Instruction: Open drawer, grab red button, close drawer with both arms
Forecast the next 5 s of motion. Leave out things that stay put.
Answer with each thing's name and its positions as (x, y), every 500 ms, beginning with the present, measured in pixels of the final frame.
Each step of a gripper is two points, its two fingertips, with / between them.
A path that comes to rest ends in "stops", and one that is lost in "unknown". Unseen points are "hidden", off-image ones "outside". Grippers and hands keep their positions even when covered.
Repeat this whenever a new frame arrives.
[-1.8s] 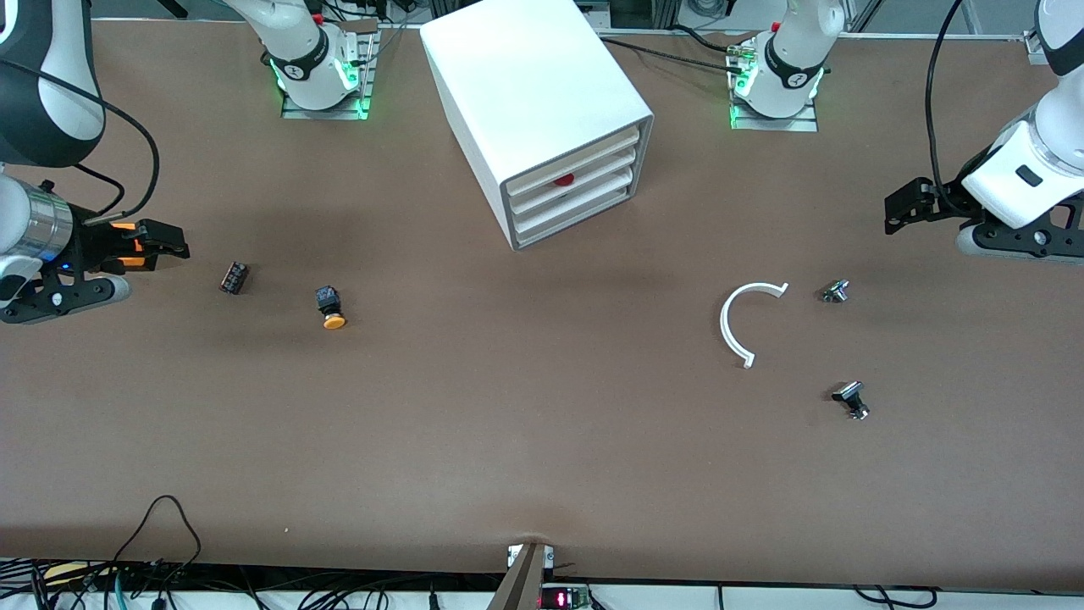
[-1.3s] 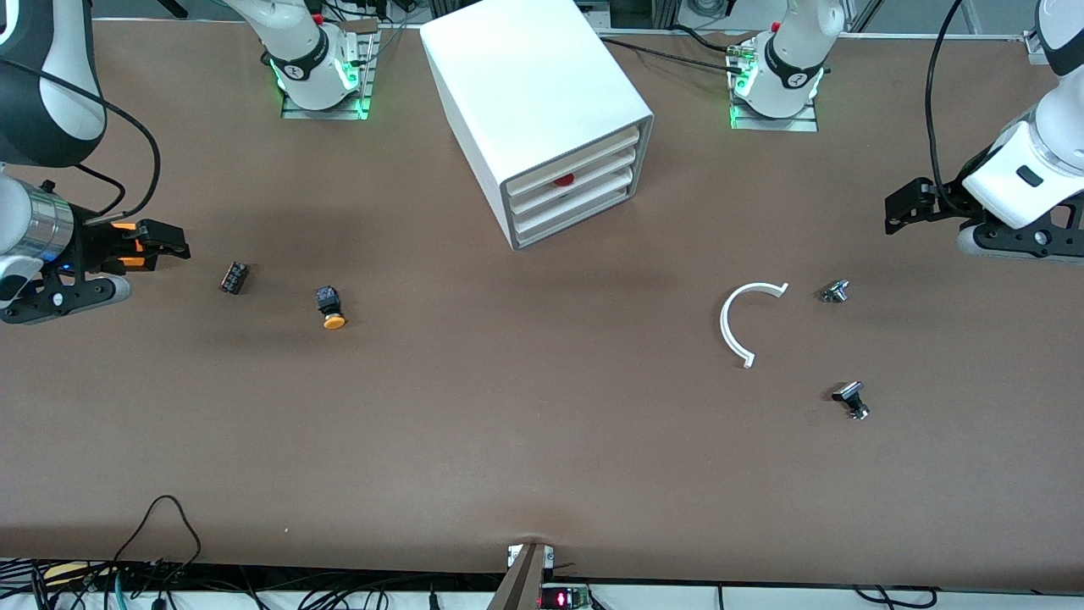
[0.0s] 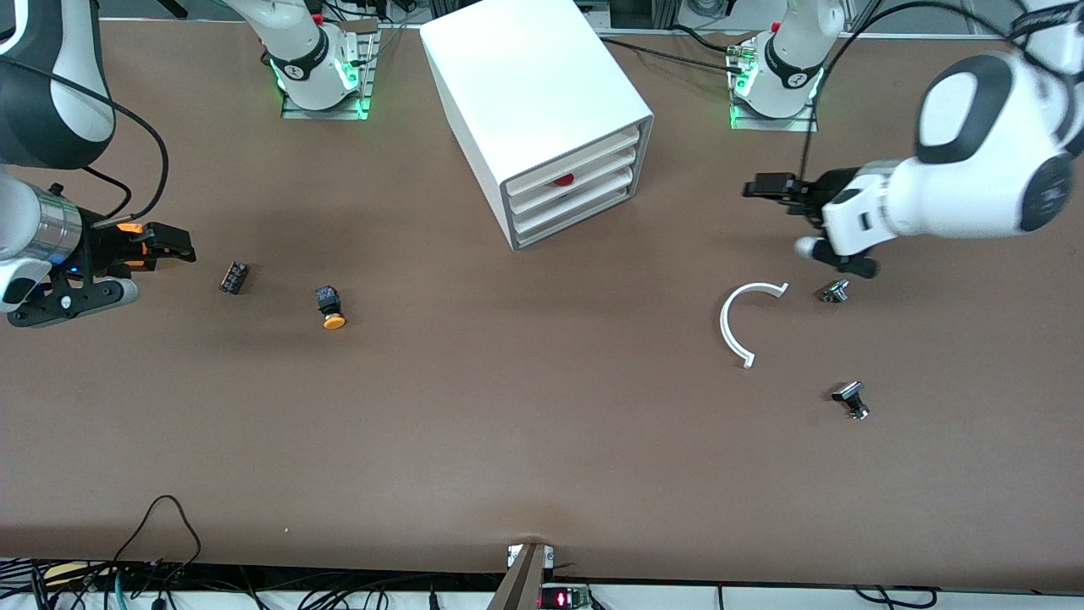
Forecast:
red push button: (562, 169) (562, 169) (562, 169) (562, 169) (562, 169) (562, 169) (562, 169) (574, 182) (591, 203) (611, 230) (620, 247)
white drawer: (549, 139) (549, 139) (549, 139) (549, 139) (549, 139) (549, 139) (549, 139) (559, 152) (575, 172) (593, 198) (601, 214)
robot's left gripper: (748, 191)/(788, 208) (648, 192)/(680, 215) (632, 187)/(652, 215) (618, 180)/(633, 209) (597, 170)/(610, 194) (591, 168)/(594, 173) (591, 168)/(594, 173) (605, 182)/(608, 188) (621, 206)/(623, 211) (642, 237)/(645, 242) (654, 255)/(657, 260)
robot's right gripper: (130, 272)/(190, 256) (134, 275)/(193, 259) (135, 276)/(194, 260) (134, 276)/(194, 260) (134, 277)/(193, 261) (137, 278)/(195, 262) (139, 278)/(197, 263) (165, 280)/(223, 263) (160, 282)/(219, 266) (189, 284)/(248, 270) (289, 272)/(349, 264)

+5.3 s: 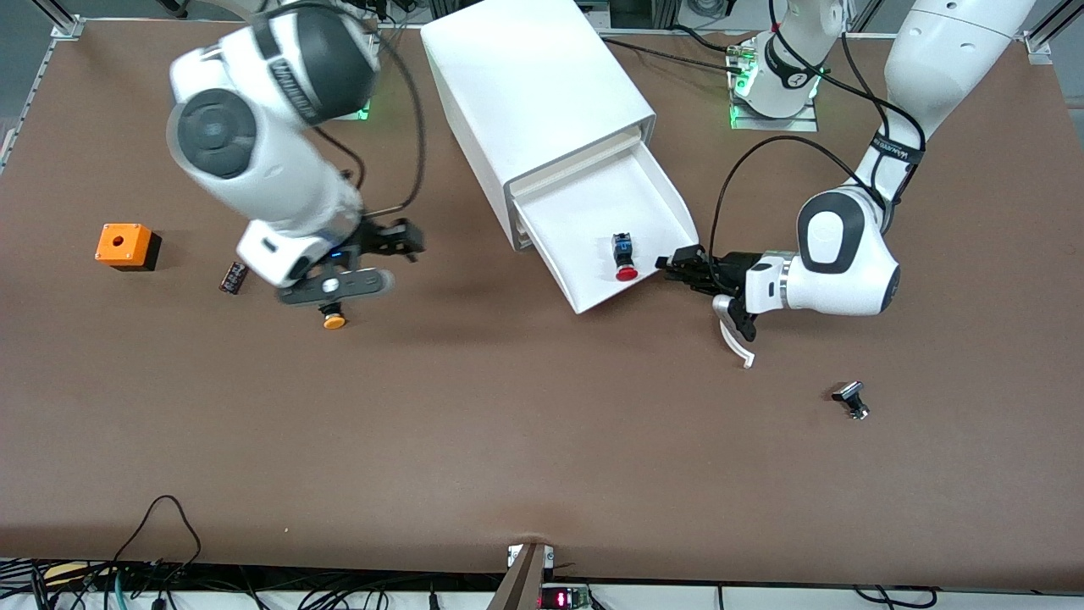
red push button: (623, 256) (623, 256) (623, 256) (623, 256) (623, 256) (623, 256) (607, 247) (590, 237) (579, 230) hidden hidden
robot's left gripper: (656, 264)/(664, 273) (698, 283)/(720, 303) (794, 280)/(836, 295) (887, 254)/(947, 268) (909, 213)/(979, 213) (920, 227)/(989, 225) (914, 229)/(980, 227) (914, 230)/(981, 227) (894, 241)/(959, 239) (836, 277)/(893, 266) (772, 299)/(820, 277)
robot's right gripper: (350, 264)/(409, 257) (441, 257)/(497, 251) (527, 241)/(583, 235) (588, 241)/(640, 232) (603, 247)/(651, 238) (607, 259)/(634, 254) (609, 257)/(626, 254) (590, 239)/(609, 236) (513, 245)/(534, 240) (397, 304)/(417, 296) (319, 364)/(337, 354)

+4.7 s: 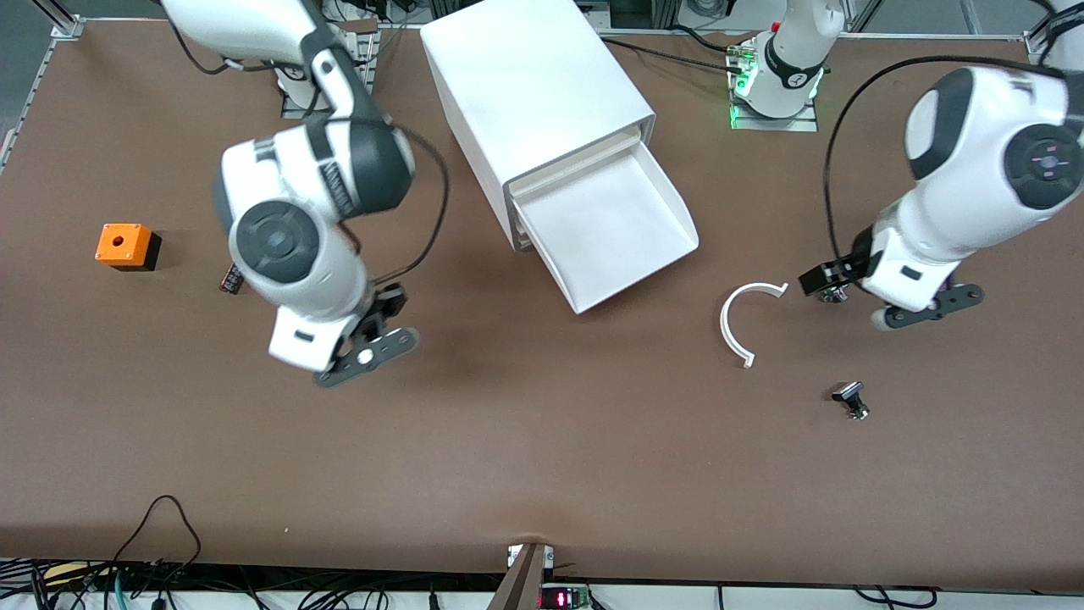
red push button: hidden (283, 366) (261, 349) (250, 337) (257, 331) (264, 326) stops
white drawer: (605, 222) (605, 222) (605, 222) (603, 219) (598, 214) (593, 208) (583, 192) (566, 166) (549, 140) stops
robot's left gripper: (805, 289)/(858, 273) (749, 305)/(793, 279) (709, 325)/(747, 297) (669, 325)/(706, 297) (647, 318)/(683, 291) (623, 300)/(661, 275) (597, 275)/(633, 251) (569, 245)/(605, 221) (556, 225)/(593, 201) (580, 240)/(617, 214) (665, 275)/(709, 250)
robot's right gripper: (358, 332)/(377, 323) (282, 370)/(299, 359) (237, 349)/(251, 338) (246, 332)/(260, 322) (252, 320)/(270, 308) (232, 324)/(271, 298) (216, 326)/(259, 297) (190, 318)/(239, 287) (153, 295)/(206, 268) (90, 249)/(151, 229) (71, 218)/(135, 206)

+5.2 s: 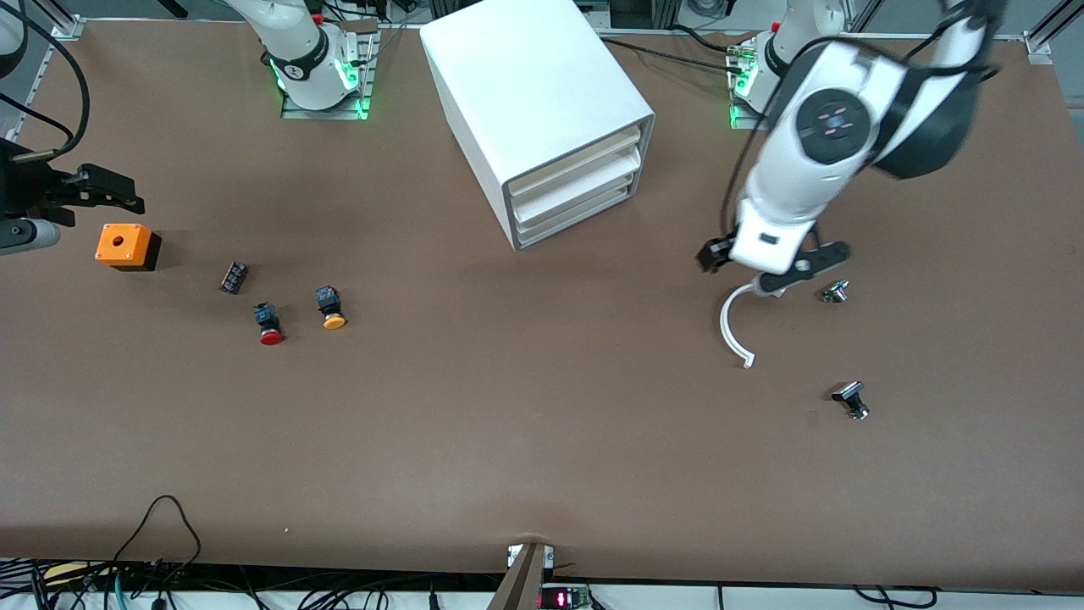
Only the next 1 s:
robot's left gripper: (716, 265)/(766, 243) (846, 226)/(912, 218) (893, 227)/(958, 224)
robot's right gripper: (76, 220)/(140, 208) (58, 219)/(125, 211) (51, 216)/(119, 215)

